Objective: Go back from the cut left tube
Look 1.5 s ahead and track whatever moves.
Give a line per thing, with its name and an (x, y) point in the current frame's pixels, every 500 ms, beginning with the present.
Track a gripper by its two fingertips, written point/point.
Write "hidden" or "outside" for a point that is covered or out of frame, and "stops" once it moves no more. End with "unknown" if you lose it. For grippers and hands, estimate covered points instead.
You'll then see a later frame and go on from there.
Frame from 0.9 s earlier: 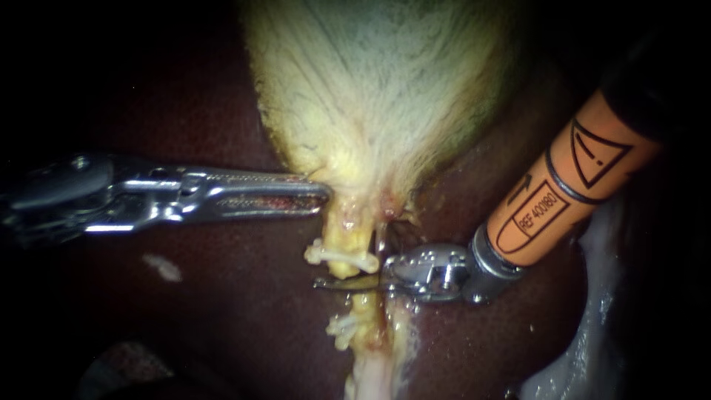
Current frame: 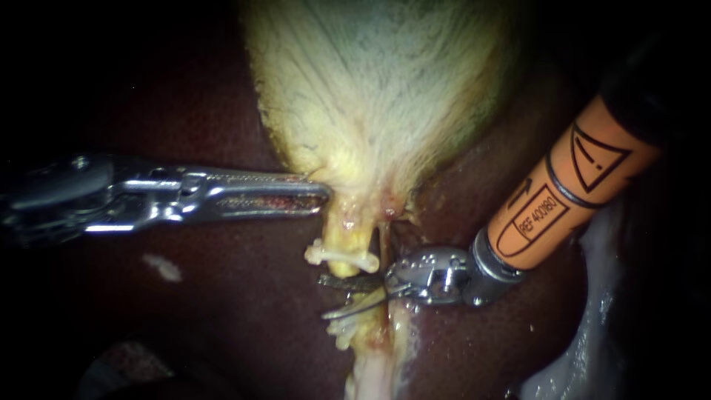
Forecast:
right gripper (curved scissors with orange shaft): (318, 279)/(322, 317) (320, 306)/(325, 356) (409, 300)/(425, 354) (451, 223)/(462, 283)

